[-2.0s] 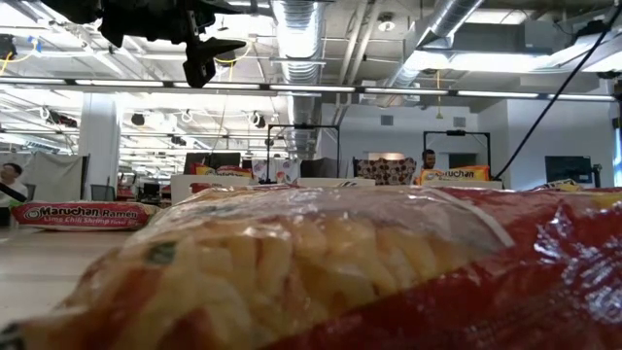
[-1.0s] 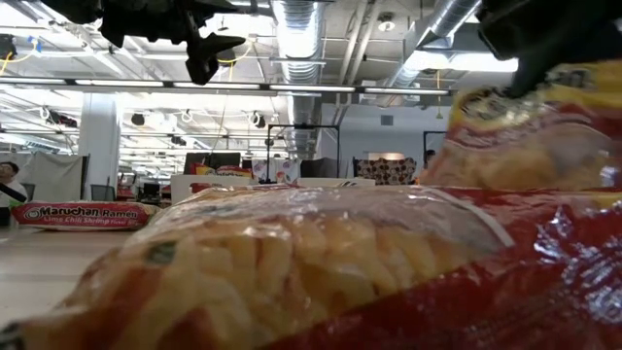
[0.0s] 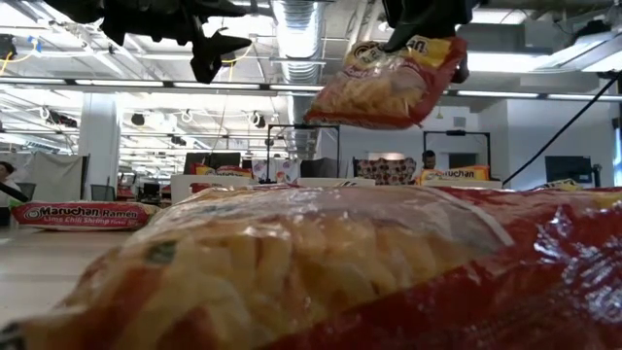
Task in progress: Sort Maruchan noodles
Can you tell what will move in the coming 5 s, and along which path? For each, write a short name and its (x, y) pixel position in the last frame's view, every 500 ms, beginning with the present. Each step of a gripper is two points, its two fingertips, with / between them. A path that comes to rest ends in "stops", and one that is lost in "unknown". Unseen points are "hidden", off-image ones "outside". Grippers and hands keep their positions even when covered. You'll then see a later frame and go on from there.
red and yellow ramen packet: (386, 84) (391, 85) (364, 41) (360, 29) (359, 23) (362, 28) (363, 32) (342, 43) (296, 66) (252, 99) (225, 143)
robot's left gripper: (251, 40)/(246, 14) (252, 45)/(248, 16) (267, 45)/(262, 13) (288, 49)/(281, 15) (327, 43)/(317, 7) (361, 40)/(349, 3) (357, 24)/(354, 17) (341, 25)/(340, 23) (292, 54)/(292, 53) (247, 84)/(248, 83) (221, 129)/(221, 128)
robot's right gripper: (391, 49)/(391, 49) (394, 49)/(394, 49) (373, 7)/(373, 7) outside outside (374, 2)/(374, 2) (370, 2)/(371, 9) outside/(362, 12) outside outside/(371, 18) (367, 7)/(367, 32)

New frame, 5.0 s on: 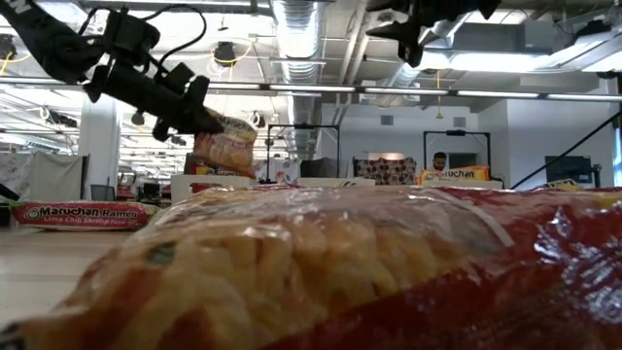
red and yellow ramen packet: (225, 143) (226, 157) (227, 171) (227, 178) (226, 181) (226, 182) (226, 182) (226, 182) (226, 183) stops
robot's left gripper: (221, 129)/(221, 128) (215, 145)/(216, 145) (225, 164)/(227, 163) (225, 171)/(231, 166) (220, 158)/(229, 149) (220, 115)/(227, 102) (230, 128)/(236, 114) (213, 128)/(218, 122) (219, 157)/(226, 150) (200, 183)/(207, 181) (207, 176)/(213, 175)

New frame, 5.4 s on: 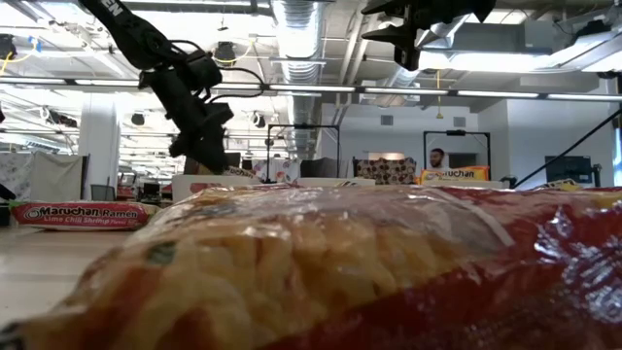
robot's left gripper: (220, 171)/(226, 168) (251, 122)/(256, 115) (281, 16)/(283, 2) outside outside outside outside outside outside outside outside
robot's right gripper: (362, 10)/(362, 36) (362, 10)/(362, 36) (358, 17)/(360, 41) outside/(349, 16) outside outside outside/(380, 44) (317, 91)/(335, 128) (284, 103)/(284, 125) (287, 156)/(279, 169) (301, 198)/(293, 207)

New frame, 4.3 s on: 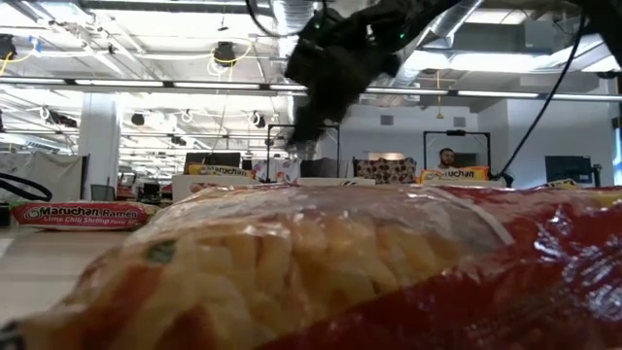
robot's left gripper: outside outside outside outside outside outside outside stops
robot's right gripper: (289, 132)/(282, 148) (287, 182)/(280, 191) (307, 206)/(300, 211) (315, 214)/(310, 220) (321, 228)/(321, 229) (332, 192)/(332, 192) (331, 145)/(331, 146) (333, 119)/(333, 119) (336, 133)/(336, 133) (333, 150)/(333, 150) (331, 168)/(332, 168)

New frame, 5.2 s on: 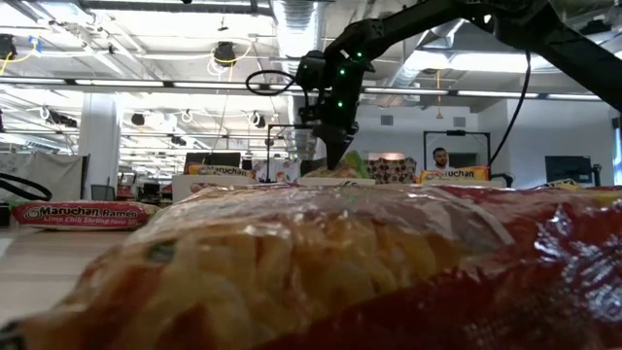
green and pink ramen packet: (337, 178) (339, 186) (339, 186) (339, 187) (339, 188) hidden (339, 193) stops
robot's left gripper: (192, 1)/outside (192, 1)/outside (192, 1)/outside (192, 1)/outside (192, 1)/outside (193, 1)/outside (193, 2)/outside (192, 1)/outside (172, 9)/outside (152, 8)/outside (153, 7)/outside
robot's right gripper: (330, 168)/(331, 167) (341, 160)/(346, 158) (338, 156)/(344, 162) (336, 169)/(342, 174) (344, 183)/(351, 187) (340, 193)/(347, 195) (339, 190)/(346, 191) (358, 159)/(365, 161) (369, 103)/(376, 111) (452, 66)/(460, 73) (555, 90)/(567, 93)

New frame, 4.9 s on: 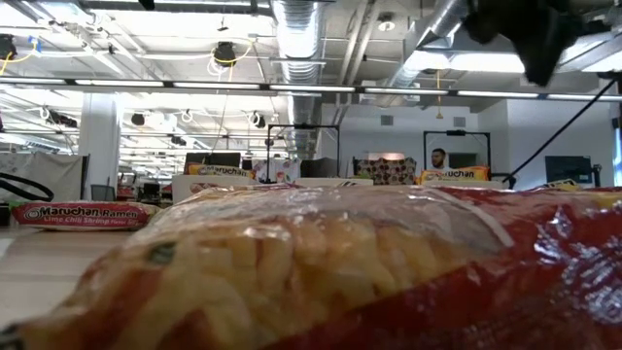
orange ramen packet: hidden hidden hidden hidden hidden hidden hidden (585, 152) (487, 111) (455, 135) (451, 167)
robot's left gripper: (153, 7)/outside (153, 7)/outside (153, 7)/outside (153, 7)/outside (153, 7)/outside (153, 7)/outside (153, 7)/outside (153, 7)/outside (175, 9)/(175, 2) (204, 11)/(209, 10) (204, 24)/(210, 24)
robot's right gripper: (539, 83)/(550, 87) (595, 121)/(613, 121) outside outside outside outside outside outside (508, 101)/(509, 101) (474, 123)/(474, 123) (468, 157)/(468, 157)

